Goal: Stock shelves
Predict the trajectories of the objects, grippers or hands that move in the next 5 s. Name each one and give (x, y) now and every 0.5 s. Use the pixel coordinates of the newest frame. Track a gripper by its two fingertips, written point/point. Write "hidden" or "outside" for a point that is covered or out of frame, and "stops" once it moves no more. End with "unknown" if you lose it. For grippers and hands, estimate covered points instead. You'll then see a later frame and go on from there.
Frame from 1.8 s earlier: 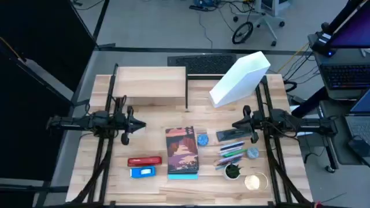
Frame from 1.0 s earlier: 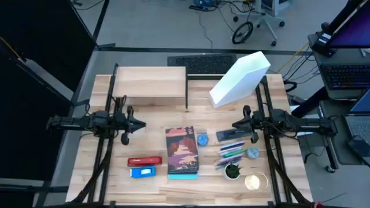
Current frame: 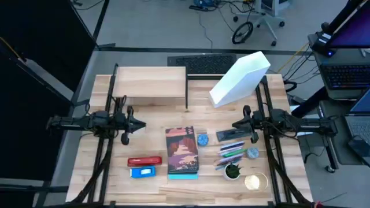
right gripper: (232, 126)/(232, 124) (232, 126)/(232, 124) (232, 126)/(232, 124) (232, 126)/(232, 124) (232, 121)/(233, 119) (237, 111)/(238, 109) (243, 108)/(244, 106) (242, 133)/(240, 131) (250, 150)/(247, 148) (259, 167)/(254, 164) (265, 180)/(259, 177)

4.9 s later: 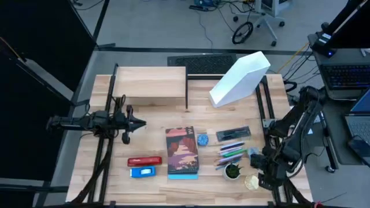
gold mesh pen cup: (256, 182) (257, 183) (258, 184) (251, 173) (230, 143) (208, 115) (185, 86) (177, 82) (174, 83) stops
right gripper: (265, 180)/(259, 177) (265, 180)/(260, 178) (264, 180)/(261, 178) (255, 169)/(253, 168) (234, 142)/(232, 140) (212, 115)/(211, 112) (190, 87)/(188, 85) (182, 81)/(181, 79) (180, 81)/(178, 78) (178, 79)/(175, 73) (177, 77)/(173, 69)

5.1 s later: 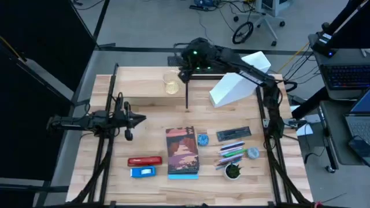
gold mesh pen cup: (171, 82) (171, 82) (170, 82) (163, 80) (156, 78) (152, 77) stops
right gripper: (182, 76)/(177, 67) (181, 84)/(177, 78) (179, 91)/(178, 87) (180, 88)/(179, 85) (181, 86)/(180, 84) (196, 92)/(194, 90) (217, 119)/(215, 117) (227, 142)/(225, 139) (230, 150)/(228, 146) (231, 152)/(230, 147) (232, 152)/(231, 146)

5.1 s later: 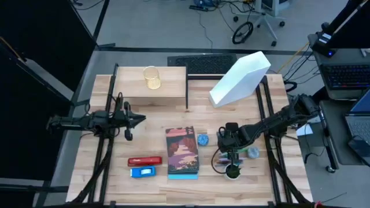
lavender pen: hidden hidden hidden hidden hidden hidden hidden hidden (177, 80) (159, 68) (151, 68)
right gripper: (232, 152)/(232, 146) (232, 152)/(232, 146) (232, 152)/(232, 146) (232, 154)/(232, 148) (232, 153)/(232, 149) (232, 153)/(231, 150) (227, 149)/(226, 147) (201, 111)/(201, 109) (175, 77)/(176, 76) (157, 65)/(159, 63) (148, 64)/(150, 63)

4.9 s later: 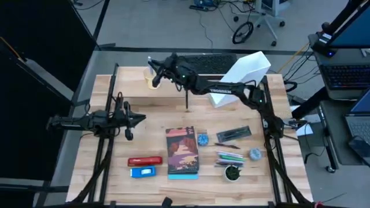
lavender pen: (151, 66) (153, 75) (152, 76) stops
right gripper: (148, 63)/(150, 61) (150, 70)/(153, 69) (161, 70)/(164, 68) (179, 83)/(182, 80) (205, 126)/(207, 122) (216, 138)/(218, 133) (227, 149)/(228, 144) (227, 149)/(229, 144) (227, 149)/(229, 144) (224, 148)/(226, 143) (219, 147)/(222, 142)

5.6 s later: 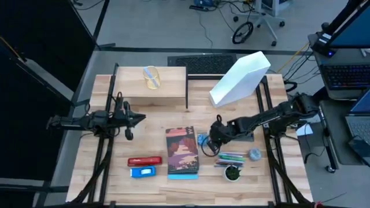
dark red pen: hidden hidden hidden (215, 142) (212, 139) (209, 138) stops
pale pink pen: (232, 154) (232, 154) (235, 154) (241, 154) stops
right gripper: (213, 146)/(217, 142) (212, 146)/(217, 142) (211, 146)/(217, 141) (213, 144)/(217, 141) (210, 140)/(214, 137) (206, 135)/(211, 131) (203, 132)/(208, 128) stops

